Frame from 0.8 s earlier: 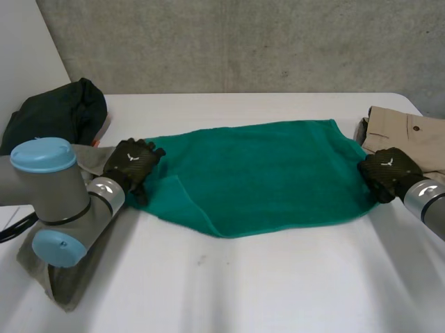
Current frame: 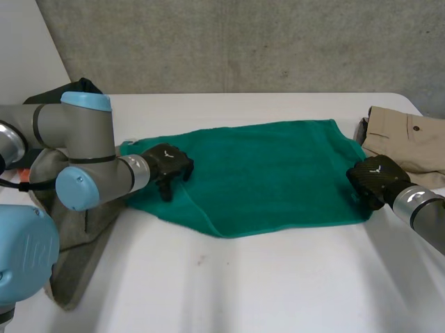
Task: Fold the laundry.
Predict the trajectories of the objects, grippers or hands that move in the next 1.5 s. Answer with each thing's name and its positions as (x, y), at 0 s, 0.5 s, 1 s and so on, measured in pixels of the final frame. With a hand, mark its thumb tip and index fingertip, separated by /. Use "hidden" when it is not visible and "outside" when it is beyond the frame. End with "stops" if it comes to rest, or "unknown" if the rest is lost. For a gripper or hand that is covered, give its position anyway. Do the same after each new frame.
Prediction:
green towel: (254, 178) (253, 178) (252, 198) (247, 185)
left black-gloved robot hand: (168, 199)/(186, 179) (163, 191)/(172, 182) (108, 249)/(124, 239) (126, 174)/(135, 163)
right black-gloved robot hand: (372, 207)/(359, 195) (373, 205)/(362, 195) (426, 255)/(412, 242) (386, 172)/(377, 160)

